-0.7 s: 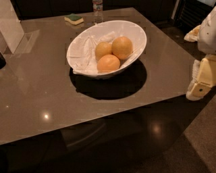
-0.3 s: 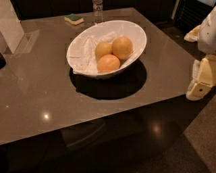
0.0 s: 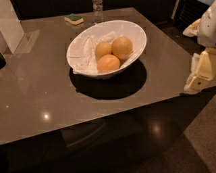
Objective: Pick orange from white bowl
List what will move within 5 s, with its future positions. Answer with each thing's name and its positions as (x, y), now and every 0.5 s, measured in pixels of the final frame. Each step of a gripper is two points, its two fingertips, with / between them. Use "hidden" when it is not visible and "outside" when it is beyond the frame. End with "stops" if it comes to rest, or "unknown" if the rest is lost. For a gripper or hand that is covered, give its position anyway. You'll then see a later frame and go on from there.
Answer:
robot gripper: (184, 33)/(189, 91) (159, 22)/(167, 72) (144, 16)/(154, 62) (132, 15)/(143, 58) (119, 18)/(131, 57) (118, 24)/(126, 54) (117, 23)/(125, 54) (115, 23)/(122, 54) (116, 28)/(123, 57) (119, 34)/(124, 61) (121, 37)/(123, 62)

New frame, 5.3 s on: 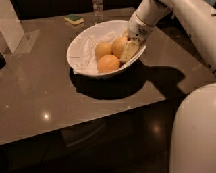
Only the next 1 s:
orange: (122, 48) (125, 44) (132, 33)
robot gripper: (122, 38)/(122, 62) (124, 34)/(125, 58) (131, 23)/(132, 49)

